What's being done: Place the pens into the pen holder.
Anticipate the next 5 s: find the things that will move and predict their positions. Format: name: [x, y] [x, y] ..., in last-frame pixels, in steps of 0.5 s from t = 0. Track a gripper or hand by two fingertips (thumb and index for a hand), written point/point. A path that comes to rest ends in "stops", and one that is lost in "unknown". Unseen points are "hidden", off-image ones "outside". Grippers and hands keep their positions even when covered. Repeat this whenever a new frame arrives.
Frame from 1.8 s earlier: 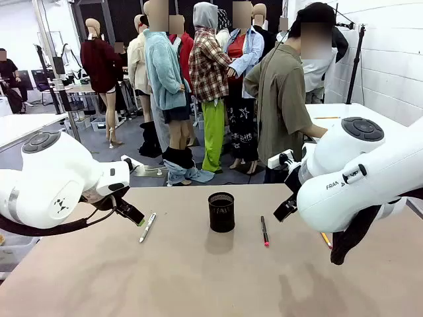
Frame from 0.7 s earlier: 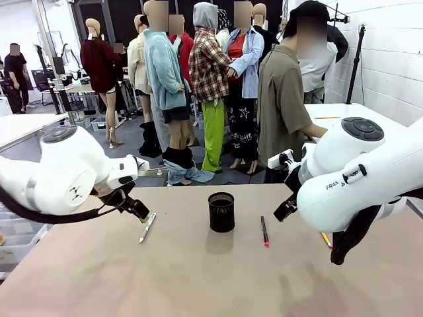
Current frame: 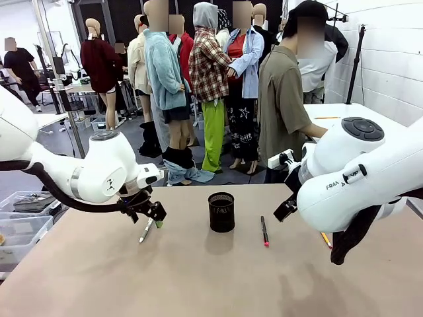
white pen with grey grip: [147, 228] [147, 228] [147, 227] [148, 227] [157, 223] [176, 205] [195, 188] [204, 179] [211, 173] [218, 171] [225, 174]
blue and white pen: hidden hidden hidden hidden [336, 115] [324, 106] [311, 96] stops
hand on the left: [337, 134]/[342, 138] [337, 134]/[342, 138] [337, 133]/[342, 137] [337, 130]/[342, 133] [336, 117]/[338, 120] [330, 116]/[332, 120] [324, 116]/[326, 120] [327, 117]/[329, 120] [331, 119]/[335, 122] [329, 114]/[332, 116] [314, 99]/[316, 101]
robot's left gripper: [160, 227]/[138, 222] [159, 230]/[139, 225] [155, 228]/[145, 226] [152, 227]/[149, 227] [164, 222]/[161, 221] [198, 176]/[197, 175] [200, 180]/[200, 178] [204, 185]/[203, 184] [211, 174]/[211, 172] [222, 170]/[222, 169] [228, 174]/[228, 172]

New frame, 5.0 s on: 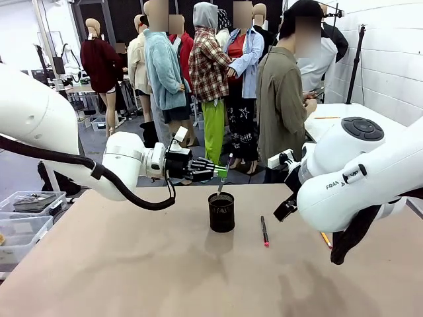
white pen with grey grip: [225, 174] [225, 190] [226, 203] stops
yellow pencil: [327, 118] [327, 118] [327, 118] [327, 118] [327, 118] [327, 98] [319, 99] [309, 103] [291, 114] [266, 125] [242, 131]
blue and white pen: [312, 95] [311, 94] [310, 93] [309, 90] hidden [312, 94] [311, 97] [307, 102] [291, 113] [266, 125] [244, 131]
hand on the left: [314, 99]/[316, 101] [319, 107]/[321, 111] [324, 114]/[326, 118] [327, 112]/[328, 117] [323, 116]/[327, 118] [322, 99]/[326, 100] [314, 101]/[319, 103] [306, 103]/[311, 106] [290, 111]/[294, 115] [266, 121]/[270, 126] [244, 127]/[248, 132]
hand on the right: [311, 94]/[315, 96] [311, 93]/[315, 95] [311, 92]/[314, 94] [310, 92]/[313, 95] outside [311, 94]/[315, 98] [311, 97]/[316, 101] [310, 100]/[315, 106] [295, 108]/[300, 118] [276, 126]/[282, 139] [275, 150]/[280, 161]
robot's left gripper: [228, 174]/[228, 172] [230, 179]/[230, 177] [222, 183]/[220, 177] [172, 174]/[159, 166] [90, 221]/[72, 215] [113, 195]/[91, 192] [115, 193]/[94, 193] stops
robot's right gripper: [300, 203]/[279, 218] [300, 203]/[279, 218] [300, 203]/[279, 218] [300, 203]/[279, 218] [300, 203]/[279, 218] [300, 203]/[279, 218] [300, 203]/[279, 218] [300, 203]/[279, 218] [310, 201]/[288, 215] [328, 209]/[304, 217] [332, 221]/[307, 227]

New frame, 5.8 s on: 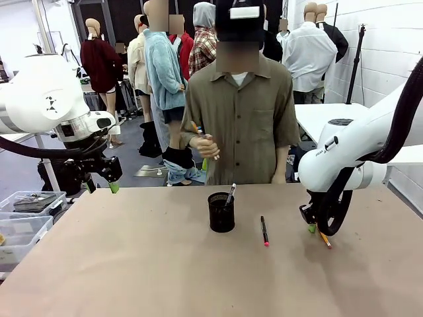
yellow pencil: [317, 227] [310, 224] [296, 212] [274, 186] [269, 182] [302, 179] [345, 177] [388, 174] [370, 159] [302, 136] [250, 135]
yellow pencil: [205, 141] [190, 146] [183, 148] [186, 148] [200, 149] [207, 165] [212, 185] [218, 205] [219, 210] stops
blue and white pen: [207, 141] [193, 147] [187, 150] [190, 150] [204, 152] [212, 166] [218, 184] [225, 201] [226, 205] stops
hand on the left: [210, 137]/[213, 143] [195, 141]/[200, 147] [188, 144]/[193, 149] [192, 143]/[195, 149] [208, 144]/[210, 151] [212, 149]/[214, 156] [214, 154]/[215, 161] [215, 159]/[217, 165] [215, 170]/[215, 177] [194, 189]/[192, 197] [191, 194]/[188, 202]
robot's right gripper: [321, 228]/[311, 230] [319, 231]/[317, 231] [300, 213]/[298, 214] [278, 189]/[277, 190] [267, 185]/[267, 186] [284, 180]/[284, 182] [341, 171]/[341, 172] [391, 177]/[392, 178] [368, 166]/[369, 167] [303, 140]/[303, 141] [241, 137]/[241, 138]

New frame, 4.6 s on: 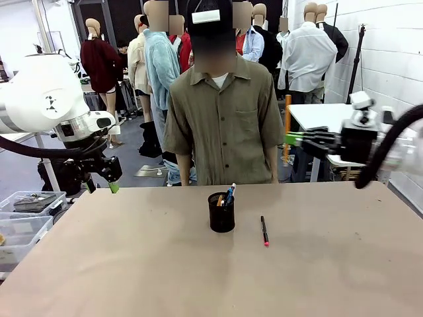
yellow pencil: [287, 131] [241, 137] [228, 144] [223, 154] [217, 164] [215, 174] [216, 192] [217, 211] stops
hand on the left: [189, 193]/[186, 201] [191, 195]/[189, 202] [201, 193]/[198, 201] [211, 191]/[208, 199] [214, 189]/[211, 197] [211, 188]/[208, 196] stops
hand on the right: [272, 188]/[275, 197] [273, 188]/[276, 196] [278, 188]/[280, 197] [285, 188]/[288, 197] [290, 187]/[292, 196] [286, 186]/[288, 195] [282, 186]/[285, 195] stops
robot's right gripper: [289, 138]/[288, 139] [235, 141]/[234, 142] [233, 144]/[233, 145] [220, 159]/[220, 160] [218, 168]/[218, 169] [214, 171]/[214, 172] [215, 166]/[216, 171] [244, 151]/[241, 160] [282, 148]/[269, 151] [295, 169]/[274, 167] [297, 189]/[273, 185]

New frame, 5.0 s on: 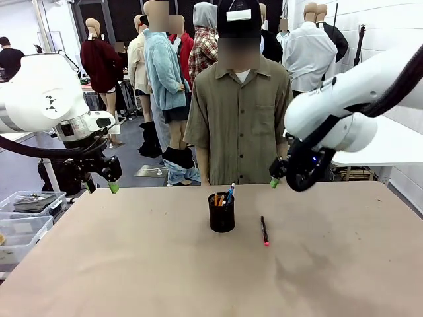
black pen with pink end: [264, 231] [264, 231] [264, 231] [264, 231] [264, 231] [264, 231] [267, 227] [271, 211] [260, 195] [249, 178] [238, 165]
robot's right gripper: [297, 189]/[273, 185] [286, 201]/[261, 199] [287, 215]/[262, 219] [284, 221]/[259, 225] [280, 226]/[258, 230] [273, 230]/[262, 232] [267, 231]/[263, 232] [273, 209]/[270, 209] [247, 159]/[244, 160] [216, 122]/[214, 122] [238, 167]/[238, 168]

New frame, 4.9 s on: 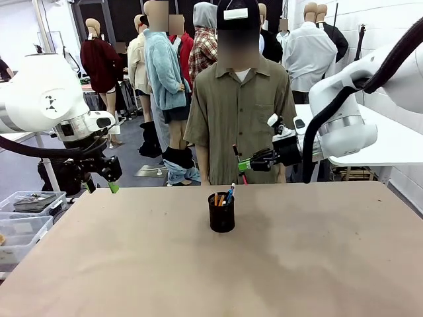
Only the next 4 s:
black pen with pink end: [240, 165] [231, 162] [223, 171] [218, 176] [221, 202] [222, 212] stops
robot's right gripper: [240, 164]/[240, 165] [231, 164]/[231, 165] [220, 171]/[221, 173] [217, 176]/[217, 178] [217, 178]/[219, 183] [227, 171]/[230, 183] [276, 166]/[270, 176] [292, 170]/[279, 176] [291, 168]/[279, 175]

